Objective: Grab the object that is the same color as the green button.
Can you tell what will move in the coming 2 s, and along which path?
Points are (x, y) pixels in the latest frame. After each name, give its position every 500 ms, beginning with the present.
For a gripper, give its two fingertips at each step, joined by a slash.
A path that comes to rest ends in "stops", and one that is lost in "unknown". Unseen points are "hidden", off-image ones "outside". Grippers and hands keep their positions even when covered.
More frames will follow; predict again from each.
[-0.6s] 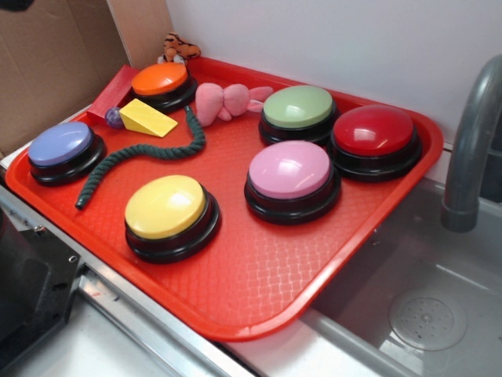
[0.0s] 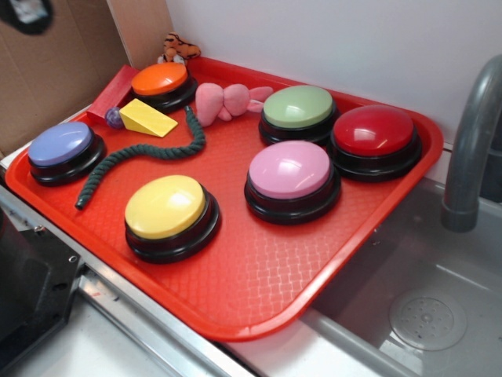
robot's right gripper: (10, 15)/(43, 32) (115, 76)/(120, 106) (152, 125)/(152, 153) (175, 135)/(181, 165) (188, 147)/(193, 166)

